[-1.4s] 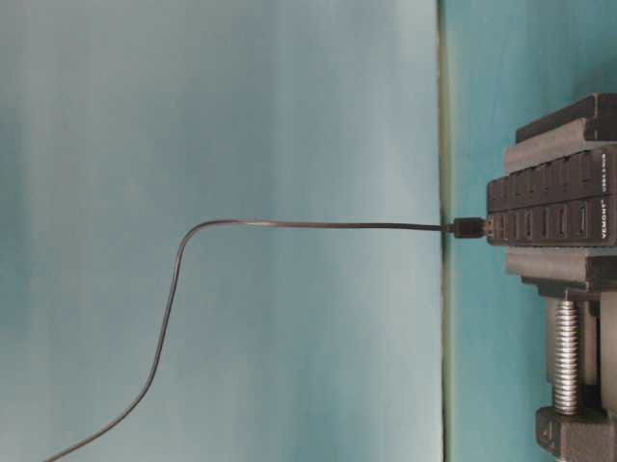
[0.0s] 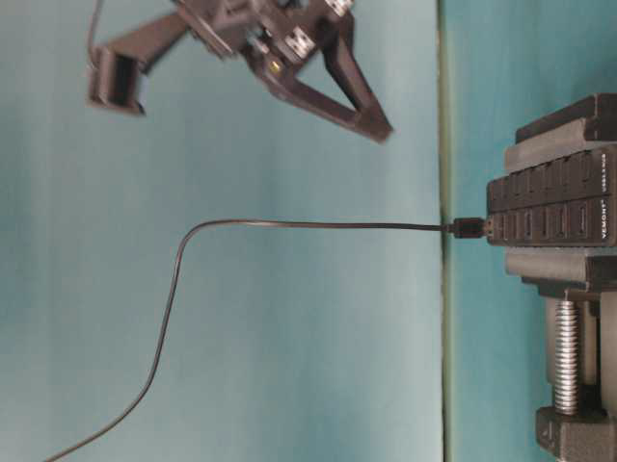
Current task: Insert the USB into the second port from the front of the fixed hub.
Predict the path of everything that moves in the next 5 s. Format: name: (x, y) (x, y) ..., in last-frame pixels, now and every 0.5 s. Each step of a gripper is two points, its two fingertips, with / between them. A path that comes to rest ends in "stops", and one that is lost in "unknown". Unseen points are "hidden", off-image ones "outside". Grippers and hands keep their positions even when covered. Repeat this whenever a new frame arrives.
robot's right gripper: (385, 138)/(385, 138) (426, 189)/(426, 189) (440, 204)/(440, 204) (439, 205)/(439, 205) (456, 208)/(429, 205) (446, 227)/(410, 220) (462, 250)/(424, 240) (471, 243)/(436, 234) (461, 239)/(453, 237) (462, 240)/(456, 239) (449, 244)/(444, 243)

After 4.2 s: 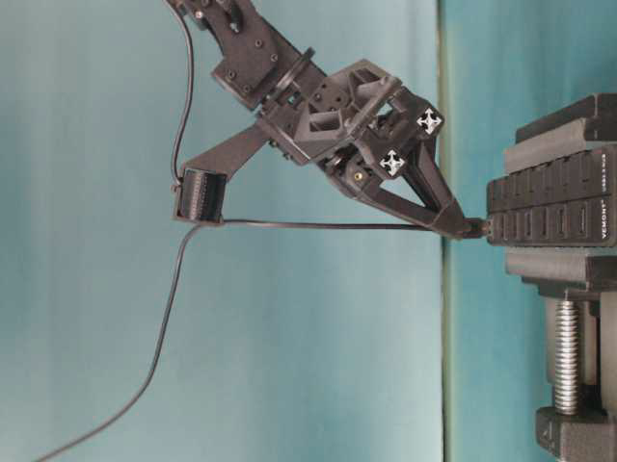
black USB plug with cable: (471, 228) (468, 229) (454, 230) (423, 231) (399, 232) (401, 232) (402, 232) (429, 231) (463, 230) (497, 228) (516, 222)
robot's right gripper: (461, 239)/(455, 238) (461, 240)/(455, 239) (425, 248)/(420, 246) (420, 240)/(415, 239) (376, 245)/(372, 244) (374, 241)/(371, 241) (381, 244)/(377, 243) (418, 247)/(414, 246) (457, 246)/(452, 246) (482, 245)/(476, 245) (498, 243)/(491, 243)

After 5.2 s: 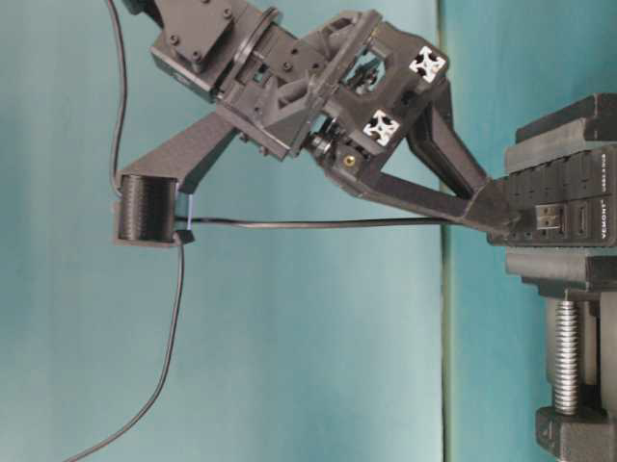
black USB plug with cable: (523, 218) (525, 226) (526, 225) (529, 218) (532, 218) (535, 221) (536, 221) (543, 222) stops
robot's right gripper: (506, 236)/(499, 236) (511, 244)/(504, 243) (515, 238)/(508, 238) (520, 222)/(513, 222) (517, 219)/(511, 220) (522, 236)/(516, 236) (527, 235)/(520, 235) (548, 225)/(540, 225) (554, 218)/(546, 219) stops

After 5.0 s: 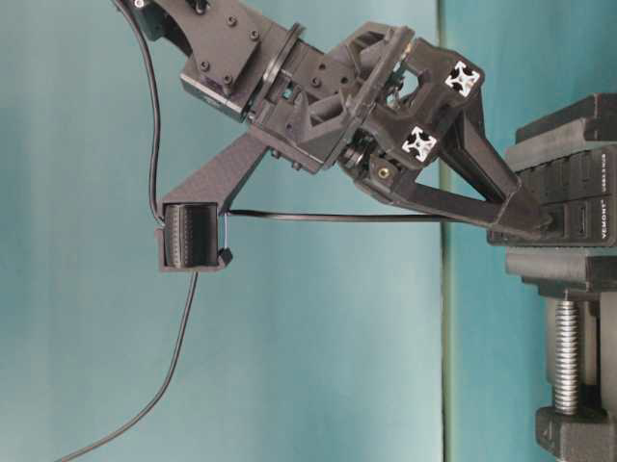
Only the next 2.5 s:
robot's right gripper: (555, 217)/(547, 218) (555, 237)/(525, 236) (578, 225)/(519, 225) (577, 226)/(518, 225) (545, 217)/(492, 218) (483, 208)/(442, 210)

